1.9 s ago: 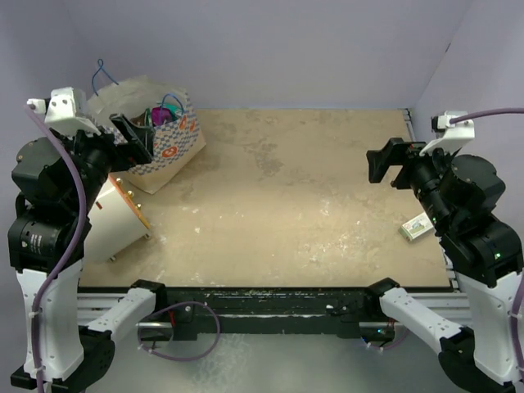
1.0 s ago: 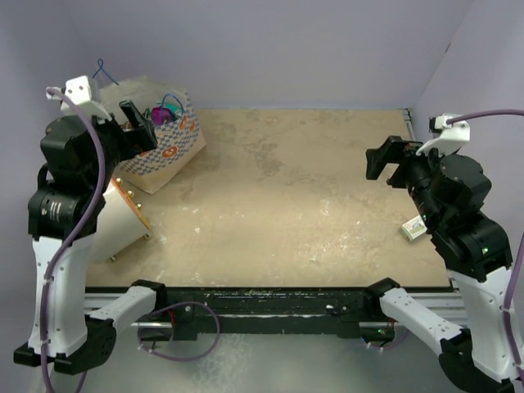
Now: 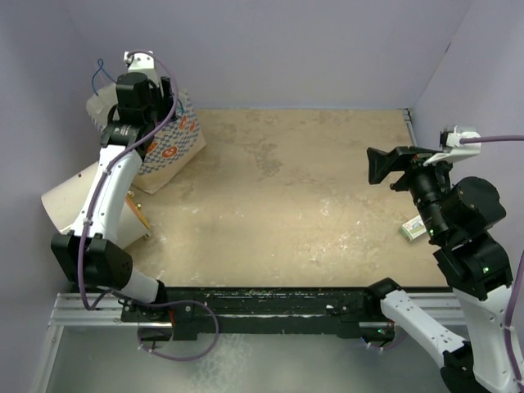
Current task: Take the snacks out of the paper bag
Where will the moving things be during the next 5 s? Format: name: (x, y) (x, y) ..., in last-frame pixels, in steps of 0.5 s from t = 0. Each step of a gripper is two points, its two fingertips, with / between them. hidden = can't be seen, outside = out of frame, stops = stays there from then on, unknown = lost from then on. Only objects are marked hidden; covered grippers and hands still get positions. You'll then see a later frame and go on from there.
checkered paper bag: (151, 134) (151, 134) (154, 138) (169, 151) (198, 172) (218, 189) (222, 194) stops
purple candy pouch: hidden hidden (169, 129) (189, 140) hidden (241, 188) (244, 192) stops
robot's left gripper: (143, 103)/(168, 102) (170, 97)/(172, 97) (180, 109)/(180, 109) (215, 122)/(215, 122) (254, 169)/(254, 169) (283, 234)/(283, 234) (261, 218)/(290, 228) (181, 148)/(216, 145) (170, 139)/(189, 131) (173, 134)/(185, 129) (191, 123)/(199, 119)
robot's right gripper: (370, 146)/(408, 144) (373, 146)/(411, 146) (373, 153)/(409, 155) (379, 166)/(414, 169) (379, 172)/(413, 175) (359, 169)/(391, 171) (341, 164)/(371, 164) (310, 163)/(337, 157) (296, 159)/(318, 147) (283, 168)/(292, 150) (279, 167)/(285, 149)

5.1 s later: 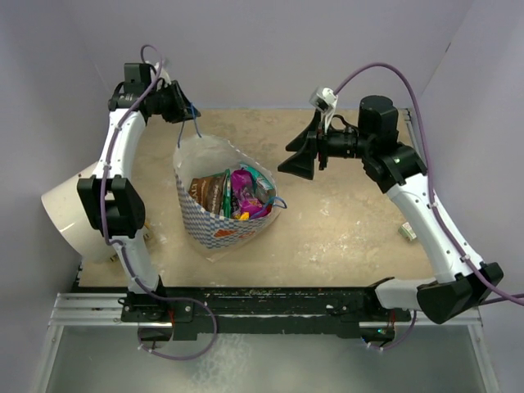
checkered paper bag: (224, 193) (216, 182) (206, 166) (210, 172) (215, 179) (215, 179) (215, 180) (214, 180) (212, 179) (218, 186) (216, 182)
brown sea salt chip bag: (207, 196) (200, 185) (189, 173) (193, 176) (196, 180) (196, 180) (194, 180) (193, 180) (191, 180) (197, 181) (206, 168)
green chip bag: (226, 195) (219, 185) (208, 172) (208, 173) (207, 174) (207, 174) (206, 174) (204, 174) (204, 175) (207, 182) (196, 185)
purple candy pouch: (246, 193) (239, 184) (228, 171) (231, 175) (233, 179) (233, 179) (233, 179) (233, 179) (232, 180) stops
robot's left gripper: (197, 115)/(199, 114) (187, 100)/(187, 100) (171, 75)/(171, 75) (189, 83)/(189, 83) (203, 103)/(203, 103) (202, 105)/(202, 105) (204, 111)/(204, 111) (205, 115)/(205, 115) (205, 120)/(205, 120) (201, 120)/(201, 120) (199, 120)/(199, 120)
robot's right gripper: (279, 166)/(286, 148) (282, 161)/(295, 146) (276, 156)/(289, 146) (268, 168)/(280, 158) (251, 185)/(264, 176) (218, 195)/(235, 190) (205, 181)/(224, 183) (204, 179)/(224, 182) (206, 176)/(207, 177) (207, 173)/(207, 173) (215, 160)/(215, 160)

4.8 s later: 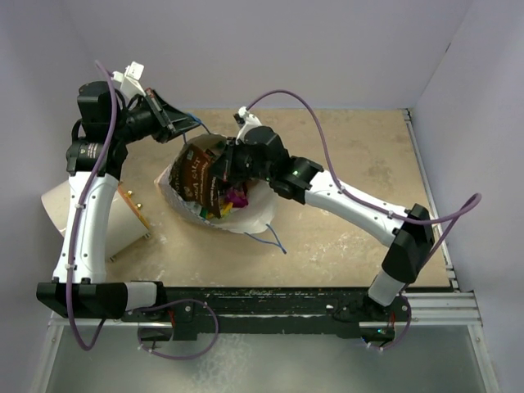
checkered paper bag: (218, 184) (213, 179) (213, 175) (213, 175) (213, 175) (212, 174) (214, 179) stops
brown sea salt chip bag: (199, 178) (217, 153) (283, 121) (324, 127) (359, 127) (348, 135) (339, 140) stops
purple candy pouch: (234, 185) (231, 181) stops
robot's left gripper: (200, 120)/(200, 120) (199, 119)/(199, 119) (197, 120)/(197, 120) (198, 123)/(198, 123) (200, 127)/(200, 127) (202, 131)/(202, 131) (201, 132)/(201, 132) (204, 136)/(204, 136) (204, 135)/(204, 135) (205, 137)/(205, 137) (206, 141)/(206, 141)
robot's right gripper: (211, 168)/(211, 168) (234, 143)/(234, 143) (310, 132)/(310, 132) (329, 107)/(329, 107) (381, 125)/(381, 125) (281, 140)/(299, 140) (294, 145)/(317, 146) (290, 177)/(312, 175) (217, 196)/(237, 188) (196, 193)/(217, 190) (188, 190)/(197, 189)

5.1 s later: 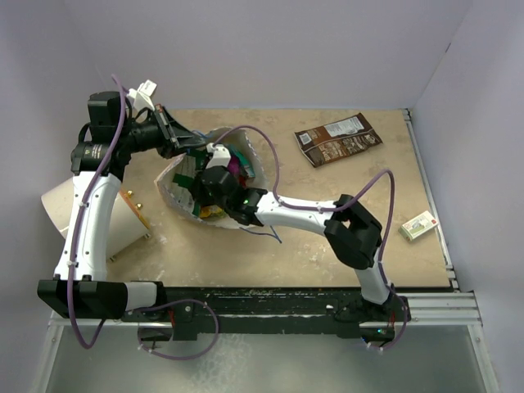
checkered paper bag: (213, 179) (217, 191) (220, 194) (212, 181) (211, 178) (210, 176) (207, 173) (205, 172) (205, 171) (208, 174) (218, 184)
green chip bag: (192, 181) (212, 184) (236, 186) (290, 173) (327, 147) (357, 130) (374, 130) (352, 134) (342, 136) (338, 138) (337, 138)
purple candy pouch: (228, 180) (226, 186) (218, 185) (218, 180) (217, 178) (215, 177) (212, 175) (211, 174) (211, 174) (212, 175) (220, 182)
robot's left gripper: (206, 140)/(206, 140) (205, 138)/(205, 138) (204, 130)/(204, 130) (203, 129)/(203, 129) (203, 132)/(203, 132) (204, 137)/(204, 137) (205, 133)/(205, 133) (205, 130)/(205, 130) (206, 128)/(206, 128) (206, 127)/(206, 127) (223, 146)/(223, 146)
robot's right gripper: (191, 187)/(192, 187) (204, 187)/(204, 187) (232, 181)/(232, 181) (288, 138)/(288, 138) (335, 90)/(335, 90) (359, 100)/(359, 100) (368, 102)/(368, 102) (317, 143)/(317, 142) (322, 142)/(324, 140) (288, 155)/(296, 151) (299, 145)/(322, 139)

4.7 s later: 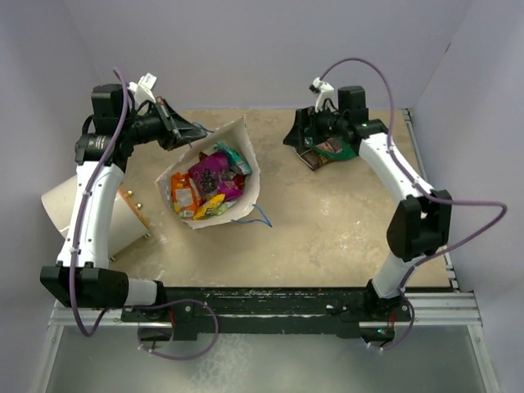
checkered paper bag: (212, 178) (223, 190) (228, 197) (226, 197) (224, 197) (223, 198) (222, 197) (222, 202) stops
purple candy pouch: (215, 177) (224, 187) (229, 193) (228, 195) (227, 196) (228, 195) (227, 195) (232, 202) (236, 207) (240, 211) (246, 219)
robot's left gripper: (207, 132)/(207, 132) (236, 157)/(236, 157) (243, 184)/(243, 184) (230, 193)/(230, 193) (237, 171)/(237, 171) (241, 163)/(241, 163) (242, 163)/(242, 163) (241, 161)/(241, 161) (240, 157)/(240, 157) (238, 153)/(238, 153) (224, 149)/(224, 149)
robot's right gripper: (285, 141)/(304, 135) (313, 160)/(339, 154) (279, 209)/(294, 184) (238, 240)/(243, 216) (239, 214)/(252, 194) (229, 198)/(250, 179) (221, 169)/(234, 159) (230, 211)/(232, 206) (246, 217)/(253, 204) (231, 205)/(245, 187) (254, 215)/(254, 215)

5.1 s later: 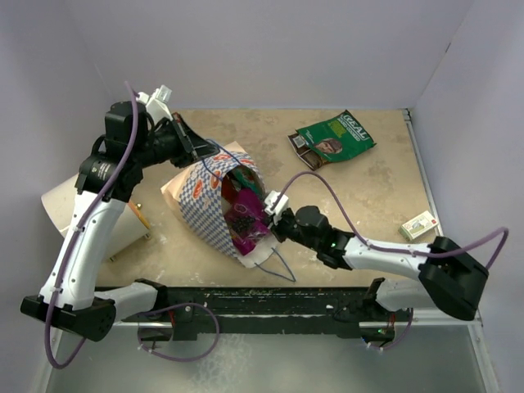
checkered paper bag: (219, 204) (220, 204) (220, 205) (220, 205) (219, 205) (223, 206) (227, 208) stops
purple candy pouch: (247, 220) (248, 222) (248, 223) (247, 223) (247, 224) (259, 220) (274, 215) (273, 226) (275, 232) (276, 231) (284, 222)
robot's left gripper: (219, 148)/(219, 148) (219, 149)/(219, 149) (220, 143)/(220, 143) (221, 144)/(221, 144) (222, 144)/(222, 144) (221, 140)/(221, 140) (224, 144)/(224, 144) (227, 145)/(227, 145) stops
robot's right gripper: (260, 221)/(260, 220) (241, 213)/(252, 196) (226, 201)/(235, 188) (249, 216)/(261, 201) (257, 216)/(257, 216) (261, 219)/(261, 219) (274, 191)/(274, 191) (266, 188)/(266, 188) (267, 233)/(282, 218) (272, 242)/(292, 225) (287, 233)/(287, 233)

